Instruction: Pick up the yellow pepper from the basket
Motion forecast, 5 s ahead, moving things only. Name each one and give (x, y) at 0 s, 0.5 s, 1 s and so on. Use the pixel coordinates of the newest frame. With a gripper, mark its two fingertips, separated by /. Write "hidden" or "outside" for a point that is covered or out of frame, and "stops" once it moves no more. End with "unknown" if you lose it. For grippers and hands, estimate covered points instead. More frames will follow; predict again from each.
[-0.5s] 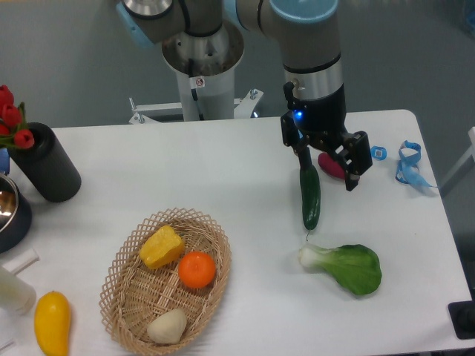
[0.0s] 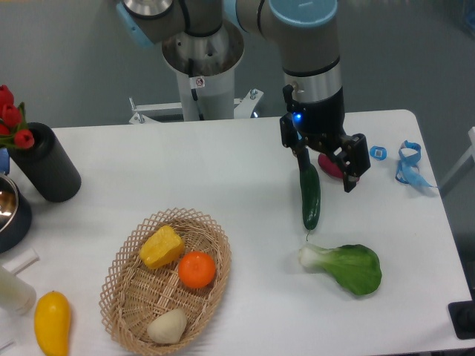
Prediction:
yellow bell pepper: (162, 247) (162, 247) (162, 247) (162, 247) (162, 247) (162, 247) (162, 247) (162, 247) (160, 247) (157, 248) (158, 263)
gripper: (350, 187)/(308, 169) (336, 192)/(296, 173) (315, 208)/(271, 194) (268, 232)/(226, 217) (218, 246)/(182, 225) (180, 246)/(151, 222) (170, 251)/(143, 225) (171, 254)/(143, 229) (173, 255)/(145, 231) (165, 252)/(153, 242) (163, 263)/(155, 257)

